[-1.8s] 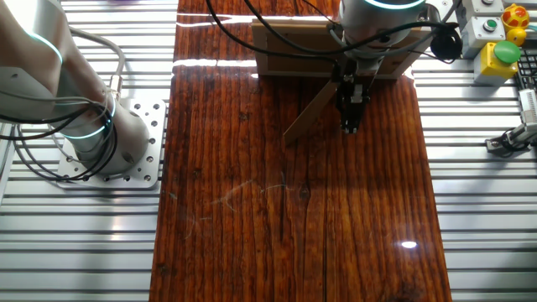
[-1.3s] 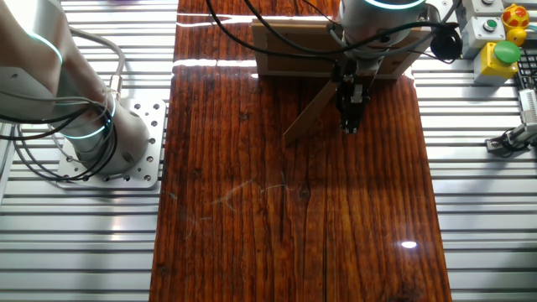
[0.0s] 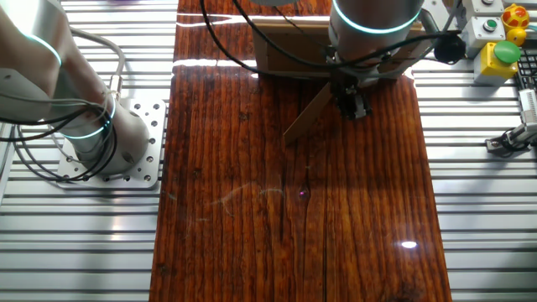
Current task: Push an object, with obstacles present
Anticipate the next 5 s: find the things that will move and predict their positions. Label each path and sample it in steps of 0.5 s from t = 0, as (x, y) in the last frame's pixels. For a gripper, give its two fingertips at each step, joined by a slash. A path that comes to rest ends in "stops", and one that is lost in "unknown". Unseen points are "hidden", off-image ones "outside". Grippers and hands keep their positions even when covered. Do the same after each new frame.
gripper: (341, 108)/(344, 114) (354, 92)/(354, 92) (370, 37)/(370, 37) outside outside outside outside outside outside outside outside

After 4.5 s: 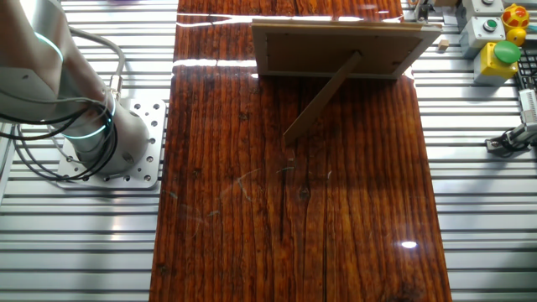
gripper: outside outside outside outside outside (381, 19)/(381, 19) (376, 37)/(376, 37) (375, 43)/(375, 43) stops

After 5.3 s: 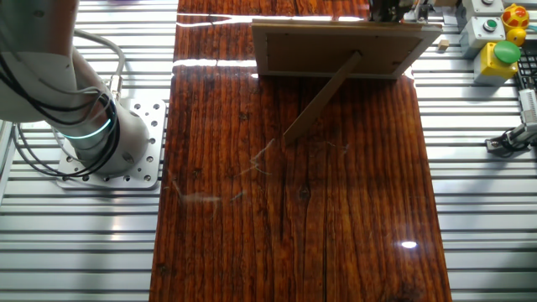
gripper: (374, 49)/(374, 49) (378, 57)/(378, 57) (378, 61)/(378, 61) (377, 62)/(377, 62) (376, 64)/(376, 64) (374, 61)/(374, 61) (370, 45)/(370, 45) (370, 41)/(370, 41) (371, 42)/(371, 42) (372, 48)/(372, 48) (375, 43)/(375, 43)

